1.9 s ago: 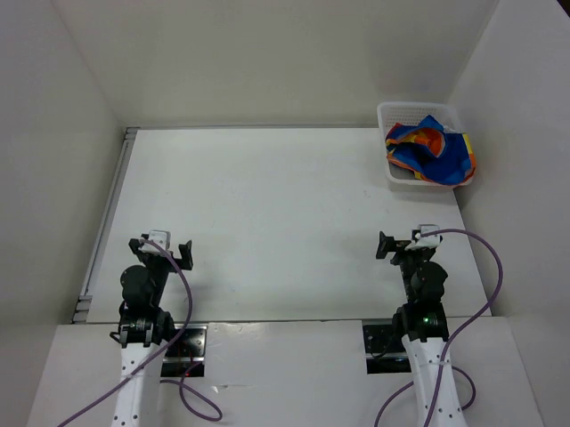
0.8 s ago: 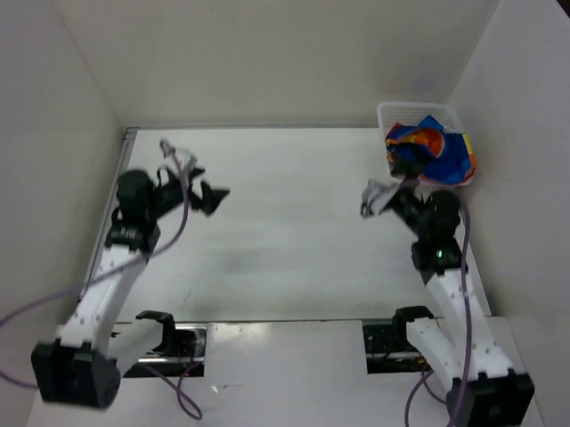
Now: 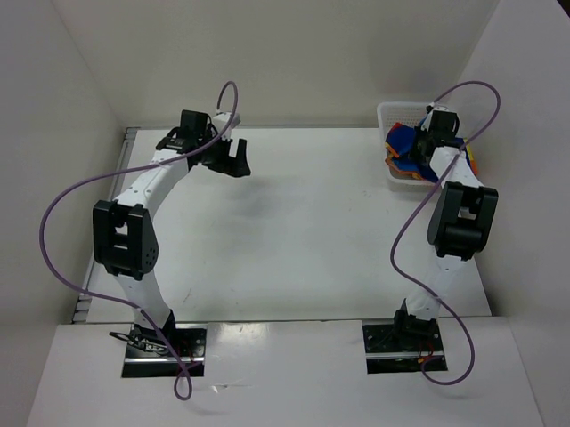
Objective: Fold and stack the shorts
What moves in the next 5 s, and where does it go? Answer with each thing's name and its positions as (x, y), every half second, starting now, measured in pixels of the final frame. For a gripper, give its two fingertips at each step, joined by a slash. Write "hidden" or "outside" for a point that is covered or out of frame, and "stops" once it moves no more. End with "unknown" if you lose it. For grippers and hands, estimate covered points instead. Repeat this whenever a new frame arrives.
rainbow striped shorts: (427, 152) (405, 98) (328, 109) (277, 178) (265, 197) (268, 190) (281, 160) (281, 154) (281, 154) (281, 161) (294, 182)
robot's left gripper: (228, 165)/(250, 172) (224, 140)/(247, 148) (181, 119)/(211, 129) (179, 166)/(207, 172) (183, 198)/(210, 203) (168, 196)/(196, 200) (175, 194)/(202, 198) (182, 188)/(207, 192) (180, 186)/(206, 190) (195, 186)/(217, 189) (221, 199)/(242, 205)
robot's right gripper: (414, 154)/(414, 154) (441, 59)/(441, 59) (348, 25)/(348, 25) (278, 128)/(299, 116) (276, 261)/(281, 234) (274, 254)/(274, 254) (331, 153)/(353, 133) (280, 217)/(290, 194) (294, 203)/(306, 184) (303, 210)/(303, 210) (324, 196)/(324, 196)

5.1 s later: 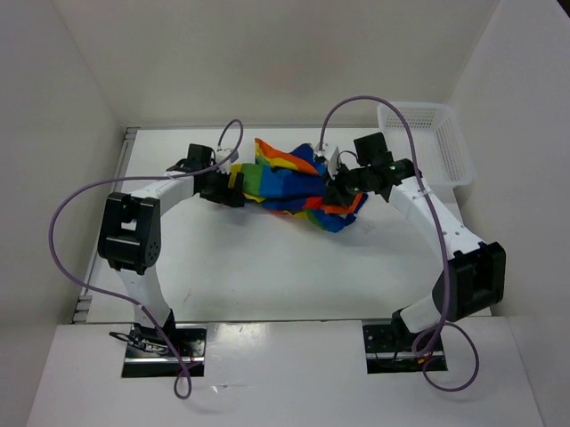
rainbow striped shorts: (297, 185) (297, 186) (298, 186) (298, 185) (290, 141) (267, 171) (252, 176) (233, 132) (260, 192) (265, 191) (274, 184)
robot's left gripper: (222, 198)/(243, 204) (236, 199)/(248, 203) (230, 214)/(250, 219) (239, 214)/(240, 215) (186, 102)/(186, 102) (164, 186)/(164, 186) (154, 114)/(154, 114) (114, 97)/(114, 97) (165, 230)/(165, 230) (180, 148)/(180, 148) (243, 116)/(243, 116)
robot's right gripper: (323, 201)/(323, 201) (321, 207)/(321, 207) (321, 205)/(321, 205) (321, 204)/(321, 204) (335, 102)/(335, 102) (333, 195)/(333, 195) (315, 91)/(315, 91) (325, 89)/(325, 89) (334, 230)/(334, 230) (326, 213)/(326, 213) (355, 205)/(355, 205)

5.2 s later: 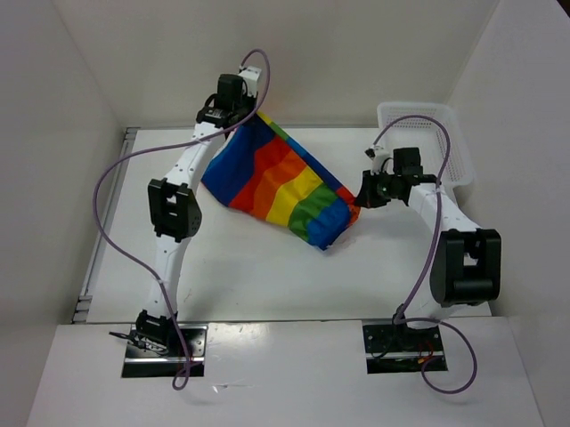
rainbow striped shorts: (278, 182) (282, 179) (282, 179) (282, 179) (285, 174) (289, 166) (288, 166) (283, 165) (283, 175) (294, 190) (297, 194)
robot's left gripper: (249, 113)/(249, 113) (235, 103)/(260, 110) (184, 137)/(207, 137) (197, 155)/(219, 155) (202, 145)/(225, 146) (192, 190)/(217, 192) (199, 176)/(222, 178) (205, 178)/(221, 179) (210, 176)/(210, 176) (215, 172)/(225, 173) (218, 172)/(235, 175)
robot's right gripper: (356, 203)/(356, 203) (350, 177)/(371, 174) (339, 203)/(362, 203) (336, 216)/(353, 220) (348, 204)/(348, 204) (346, 176)/(366, 171) (331, 209)/(349, 205) (334, 210)/(334, 210) (337, 225)/(337, 225) (341, 277)/(341, 256) (338, 244)/(345, 221)

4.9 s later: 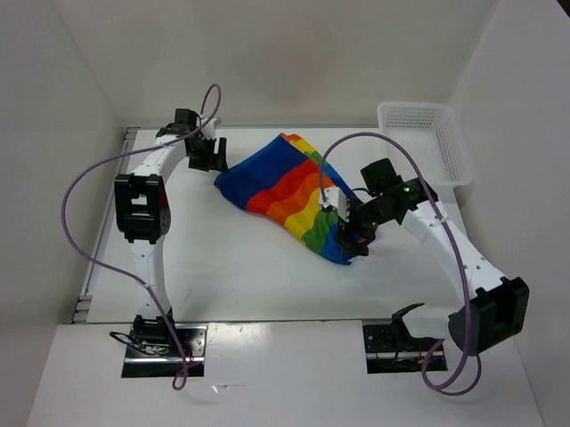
rainbow striped shorts: (297, 194) (292, 198) (270, 215) (267, 222) (266, 223) (266, 220) (269, 211) (275, 201) stops
robot's left gripper: (210, 170)/(228, 172) (232, 182)/(239, 183) (198, 230)/(207, 229) (189, 186)/(204, 185) (207, 183)/(220, 183) (215, 182)/(215, 182) (219, 143)/(219, 143) (231, 141)/(231, 141) (225, 138)/(243, 142) (242, 184)/(258, 189) (225, 206)/(241, 208)
robot's right gripper: (342, 252)/(345, 226) (330, 203)/(347, 189) (333, 187)/(352, 176) (331, 187)/(347, 179) (333, 196)/(351, 187) (342, 208)/(350, 203) (358, 194)/(358, 194) (359, 199)/(359, 199) (352, 180)/(370, 170) (302, 216)/(302, 216) (338, 224)/(338, 224)

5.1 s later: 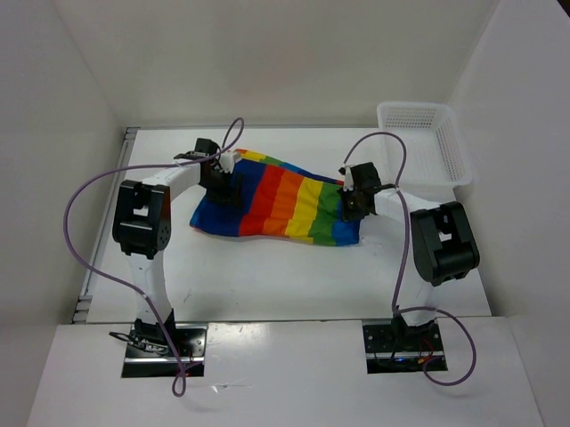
rainbow striped shorts: (274, 199) (269, 198) (265, 200) (264, 200) (276, 198) (289, 194) (275, 200) (264, 210) (261, 216) stops
robot's left gripper: (224, 206)/(240, 208) (215, 216)/(232, 218) (214, 212)/(232, 214) (212, 212)/(230, 214) (212, 189)/(231, 192) (235, 197)/(251, 200) (248, 202)/(250, 202) (244, 207)/(245, 206) (227, 203)/(240, 202) (217, 187)/(235, 187) (235, 231)/(241, 231)
robot's right gripper: (344, 219)/(344, 219) (342, 175)/(352, 174) (331, 213)/(350, 220) (338, 217)/(338, 217) (357, 175)/(357, 175) (355, 166)/(355, 166) (273, 186)/(273, 186) (243, 205)/(243, 205) (216, 221)/(221, 201) (264, 229)/(274, 205) (282, 258)/(296, 237)

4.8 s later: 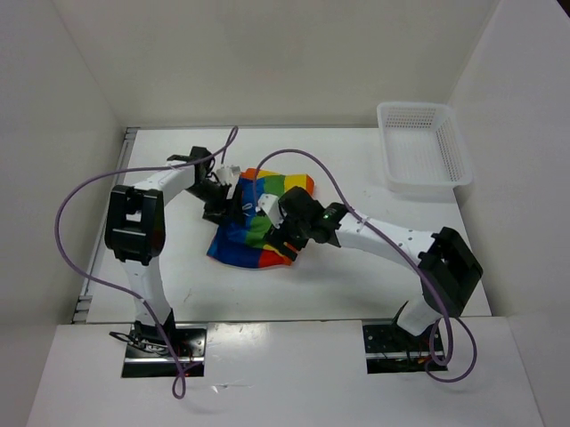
rainbow striped shorts: (261, 218) (261, 218) (249, 218) (248, 226) (248, 227) (246, 226) (246, 220) stops
robot's left gripper: (227, 226)/(244, 224) (238, 229)/(238, 229) (221, 219)/(221, 219) (210, 240)/(224, 235) (208, 198)/(224, 195) (218, 202)/(218, 202) (211, 197)/(218, 197) (206, 170)/(222, 173) (230, 221)/(239, 222) (227, 223)/(238, 225) (188, 148)/(213, 154)
robot's right gripper: (281, 252)/(293, 230) (290, 264)/(296, 257) (290, 245)/(290, 245) (289, 269)/(298, 248) (286, 193)/(303, 184) (283, 199)/(288, 199) (284, 187)/(284, 187) (275, 189)/(289, 181) (271, 218)/(271, 218) (281, 226)/(281, 226) (328, 157)/(350, 148)

